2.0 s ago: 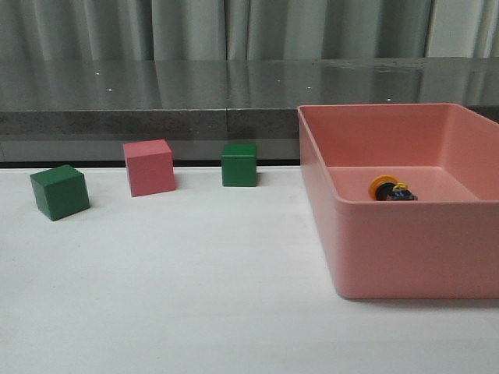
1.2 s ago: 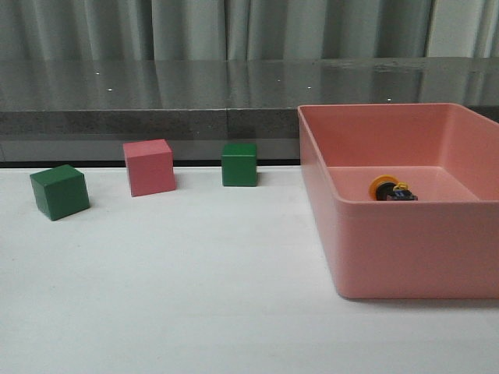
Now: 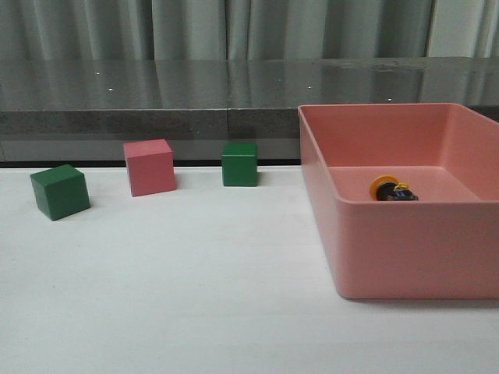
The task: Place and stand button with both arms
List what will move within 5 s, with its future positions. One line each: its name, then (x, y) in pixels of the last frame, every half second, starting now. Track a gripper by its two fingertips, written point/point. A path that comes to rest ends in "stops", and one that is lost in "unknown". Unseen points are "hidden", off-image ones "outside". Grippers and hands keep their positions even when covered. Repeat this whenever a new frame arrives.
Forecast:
yellow-capped push button: (394, 192) (394, 192) (394, 192) (394, 192) (366, 111) (267, 103) (199, 175) (191, 219) (189, 228) stops
robot's right gripper: outside (431, 103)/(476, 104) (398, 178)/(438, 178) (382, 205)/(420, 205) (379, 162)/(402, 162) (255, 68)/(269, 62) (192, 196)/(195, 181) (190, 232)/(193, 216) (186, 233)/(193, 201) (191, 33)/(204, 28) outside

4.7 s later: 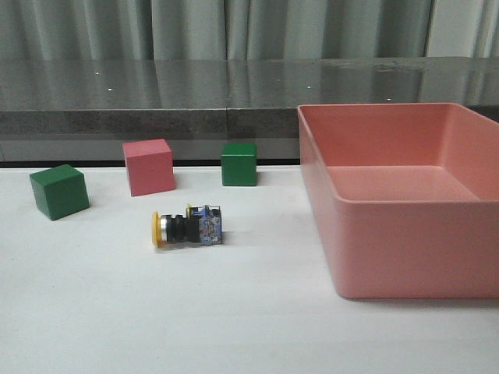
robot's left gripper: outside outside outside outside outside outside outside outside (84, 105)/(97, 123) (127, 152)/(142, 169) (161, 184)/(171, 205)

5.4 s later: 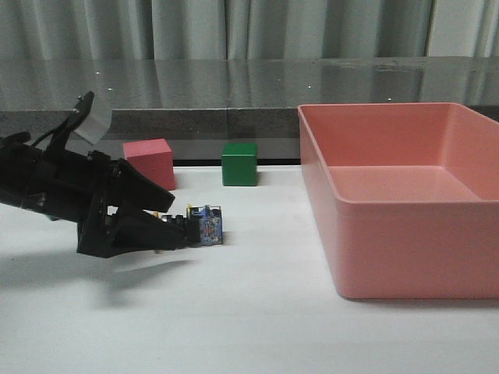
yellow-capped push button: (189, 228) (189, 228) (165, 182) (131, 144) (106, 162) (113, 209) (119, 220) (120, 223) (120, 225) stops
robot's left gripper: (178, 206)/(184, 231) (181, 228)/(186, 252) (171, 224)/(172, 237) (115, 123)/(112, 135) (104, 137)/(94, 154) (120, 191)/(107, 209) (118, 204)/(105, 222) (118, 204)/(105, 222) (120, 205)/(107, 224) (126, 195)/(102, 228) (117, 158)/(92, 191)

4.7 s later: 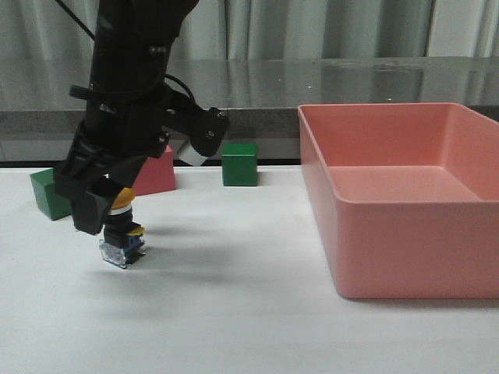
robot's left gripper: (120, 195)/(95, 228) (104, 116)/(89, 149) outside outside stops

